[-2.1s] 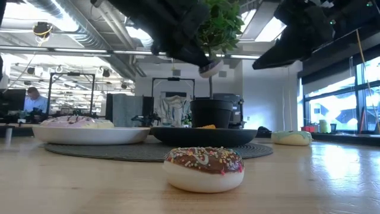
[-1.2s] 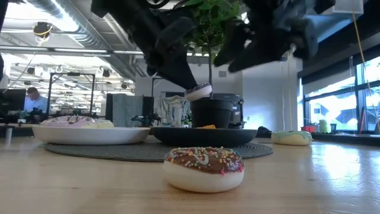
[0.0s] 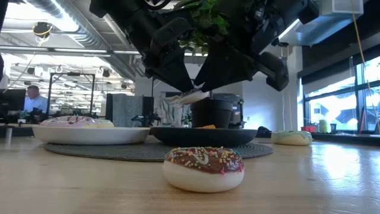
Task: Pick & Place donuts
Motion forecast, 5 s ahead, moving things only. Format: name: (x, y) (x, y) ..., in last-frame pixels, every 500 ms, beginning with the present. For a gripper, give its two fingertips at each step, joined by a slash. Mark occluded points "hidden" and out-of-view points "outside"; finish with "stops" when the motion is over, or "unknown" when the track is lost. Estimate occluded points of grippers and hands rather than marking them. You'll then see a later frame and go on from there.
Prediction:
small dark-iced donut: (194, 96) (195, 96) (196, 97) (196, 101) (195, 106) hidden hidden hidden hidden hidden hidden
robot's left gripper: (192, 93)/(192, 93) (194, 91)/(194, 91) (194, 91)/(194, 91) (186, 95)/(191, 93) (181, 85)/(187, 83) stops
robot's right gripper: (201, 90)/(196, 84) (201, 89)/(198, 87) (199, 88)/(199, 88) (202, 91)/(202, 91) (196, 97)/(196, 97) (198, 112)/(198, 112) (198, 124)/(198, 124) (199, 129)/(198, 127) (196, 125)/(195, 118) (214, 106)/(211, 101) (266, 95)/(263, 95)

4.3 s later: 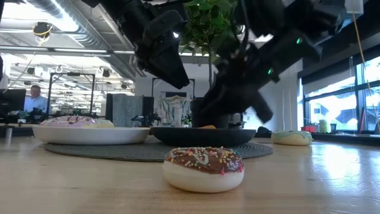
small chocolate donut with sprinkles: (204, 169) (204, 169) (204, 169) (204, 169) (204, 169) (196, 172) (201, 172) (192, 160) (201, 120) (208, 109) (210, 118)
robot's left gripper: (181, 86)/(186, 84) (180, 87)/(185, 85) (181, 87)/(186, 83) (215, 93)/(213, 82) (209, 136)/(202, 130) (199, 165)/(187, 168) (209, 162)/(200, 163) (206, 161)/(201, 161) (204, 91)/(204, 90) (206, 108)/(207, 108) (209, 117)/(210, 116)
robot's right gripper: (199, 117)/(197, 110) (256, 101)/(250, 99) (269, 92)/(265, 92) (268, 92)/(265, 92) (268, 92)/(265, 92) (269, 92)/(266, 92) (269, 92)/(266, 92) (273, 96)/(269, 95) (275, 98)/(272, 97) stops

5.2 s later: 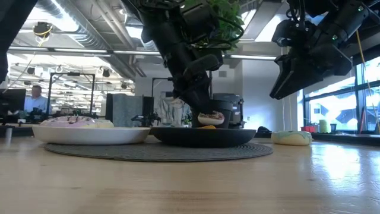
mint-green iced donut: (292, 138) (292, 138) (292, 138) (292, 138) (292, 138) (292, 138) (282, 121) (247, 86) (190, 74) (136, 95) (122, 113)
robot's left gripper: (209, 117)/(210, 116) (208, 117)/(211, 116) (197, 108)/(201, 107) (198, 83)/(199, 80) (185, 25)/(181, 13) (180, 15)/(173, 3) (179, 12)/outside outside outside outside outside
robot's right gripper: (275, 98)/(271, 97) (275, 98)/(271, 97) (275, 98)/(271, 97) (294, 113)/(292, 112) (295, 126)/(292, 124) (297, 140)/(294, 138) (293, 124)/(293, 124) (247, 74)/(247, 74) (195, 61)/(195, 61) (135, 94)/(135, 93) (128, 116)/(128, 116)

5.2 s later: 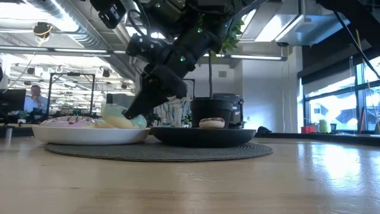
mint-green iced donut: (123, 118) (124, 123) (125, 128) stops
robot's right gripper: (128, 116)/(128, 116) (133, 120)/(133, 119) (135, 122)/(134, 119) (150, 94)/(148, 95) (258, 76)/(247, 81) outside outside outside outside outside outside

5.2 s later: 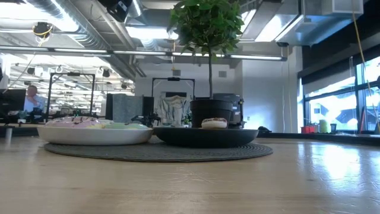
large chocolate-glazed donut: hidden (354, 81) (238, 89) (167, 101) (165, 117) (161, 126) (144, 143) (144, 143) (144, 142) (146, 140) (142, 114)
robot's left gripper: outside outside outside outside outside outside (146, 32)/(141, 19) (157, 93)/(153, 85) (150, 120)/(147, 117) (147, 138)/(144, 137) (148, 110)/(148, 110)
robot's right gripper: outside (346, 85)/(345, 85) (182, 58)/(182, 58) (164, 86)/(164, 86) (159, 106)/(158, 105) (166, 110)/(161, 107) (242, 96)/(228, 96) (255, 78)/(252, 77) (256, 83)/(253, 82) stops

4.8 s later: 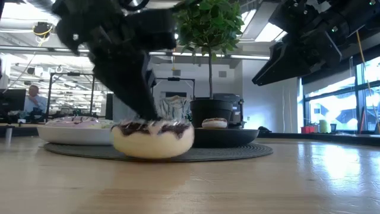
large chocolate-glazed donut: (152, 139) (128, 77) (109, 86) (105, 98) (101, 109) (100, 111) stops
robot's left gripper: (155, 124)/(154, 123) (130, 69)/(130, 69) (108, 78)/(108, 78) (100, 103)/(100, 103) (98, 106)/(98, 106) (99, 106)/(100, 105) (97, 106)/(98, 105) (96, 107)/(98, 104) (102, 72)/(103, 66) (109, 60)/(111, 57) (105, 55)/(105, 50)
robot's right gripper: (256, 84)/(253, 82) (257, 85)/(254, 83) (258, 86)/(254, 84) (258, 86)/(254, 84) (258, 86)/(254, 84) (258, 87)/(254, 85) (258, 87)/(255, 85) (258, 87)/(255, 85) (263, 82)/(257, 81) (292, 48)/(285, 55) (307, 35)/(300, 43)

